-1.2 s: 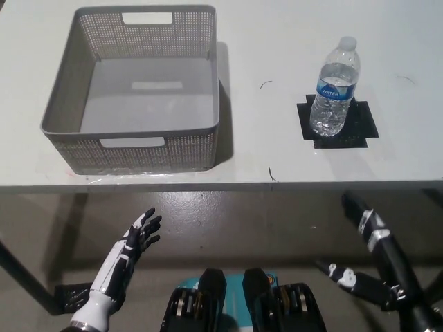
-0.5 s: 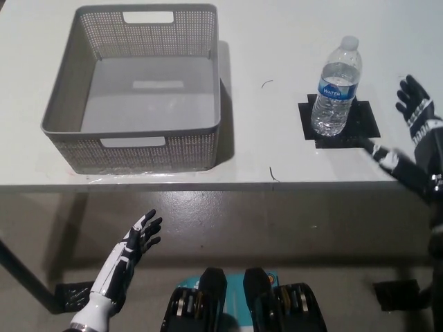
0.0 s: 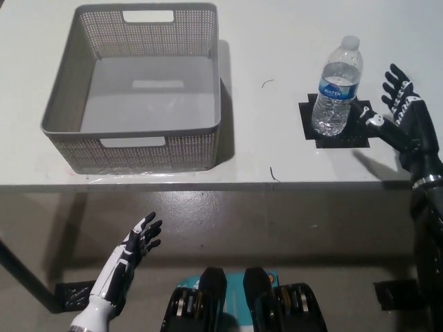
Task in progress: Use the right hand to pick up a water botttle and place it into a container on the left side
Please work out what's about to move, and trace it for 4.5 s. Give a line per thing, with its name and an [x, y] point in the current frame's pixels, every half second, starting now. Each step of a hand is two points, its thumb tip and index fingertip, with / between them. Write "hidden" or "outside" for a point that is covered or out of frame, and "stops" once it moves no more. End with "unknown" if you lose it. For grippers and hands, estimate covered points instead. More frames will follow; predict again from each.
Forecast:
clear water bottle with blue label: [336, 88] [336, 88] [317, 83] [313, 70] [265, 5] [162, 19] [155, 56] [164, 83] stops
right robot hand: [353, 102]/[392, 65] [328, 89]/[365, 70] [295, 75]/[338, 69] [297, 58]/[333, 56] [249, 1]/[288, 0] [132, 8]/[169, 0] [128, 57]/[161, 21] [122, 69]/[157, 18] [132, 24]/[191, 1] [250, 103]/[299, 43]

